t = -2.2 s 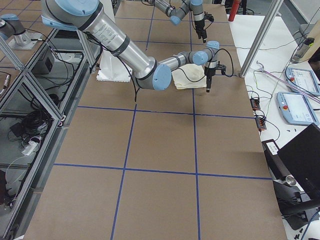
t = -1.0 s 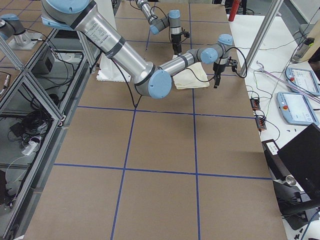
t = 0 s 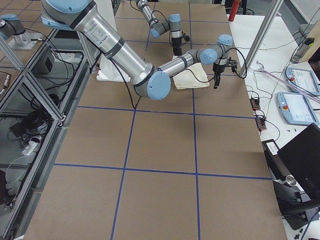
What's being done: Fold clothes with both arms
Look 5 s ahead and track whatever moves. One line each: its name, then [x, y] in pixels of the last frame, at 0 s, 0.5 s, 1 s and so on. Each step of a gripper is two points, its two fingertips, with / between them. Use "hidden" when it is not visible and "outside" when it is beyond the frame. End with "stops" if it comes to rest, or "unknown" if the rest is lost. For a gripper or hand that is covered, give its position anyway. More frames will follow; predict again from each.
robot's left gripper: [176, 59]/[179, 62] [178, 60]/[180, 62] [180, 59]/[183, 62] [181, 61]/[184, 64] [180, 62]/[183, 65] [175, 61]/[177, 63] [166, 62]/[168, 65] [162, 63]/[163, 66] [159, 55]/[159, 57] [174, 41]/[174, 43] [191, 19]/[189, 23]
robot's right gripper: [214, 80]/[215, 88] [215, 80]/[215, 89] [214, 80]/[214, 89] [214, 81]/[214, 89] [214, 81]/[214, 89] [214, 81]/[214, 89] [214, 81]/[214, 89] [214, 81]/[214, 89] [213, 81]/[213, 90] [209, 84]/[209, 94] [204, 100]/[206, 112]

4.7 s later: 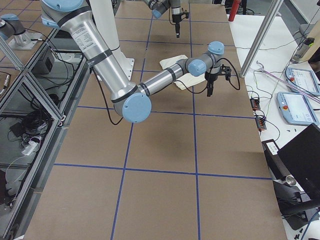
robot's left gripper: [181, 33]/[180, 36] [195, 10]/[193, 15] outside/[194, 2] outside outside/[182, 1] outside stops
robot's right gripper: [207, 88]/[208, 98] [201, 113]/[204, 126] [188, 143]/[193, 158] [176, 153]/[180, 170] [175, 155]/[179, 172] [175, 155]/[179, 173] [174, 153]/[177, 171] [177, 155]/[177, 172] stops

